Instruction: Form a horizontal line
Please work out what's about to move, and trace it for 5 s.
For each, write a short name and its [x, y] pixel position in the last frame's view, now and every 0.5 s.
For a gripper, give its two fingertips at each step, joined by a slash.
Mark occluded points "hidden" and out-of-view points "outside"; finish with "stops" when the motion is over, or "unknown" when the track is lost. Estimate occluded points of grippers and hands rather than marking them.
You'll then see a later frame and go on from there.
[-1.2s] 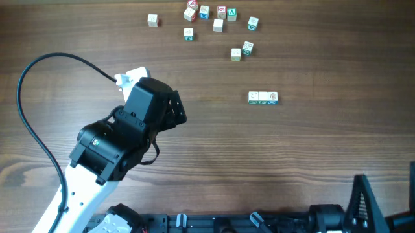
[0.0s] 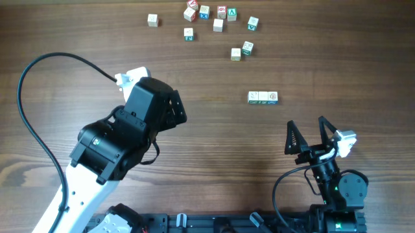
left gripper: [147, 84]/[176, 101] [131, 91]/[163, 103] [115, 98]/[149, 105] [109, 107]/[145, 111] [120, 118]/[154, 123] [118, 121]/[153, 124] [113, 122]/[150, 124] stops

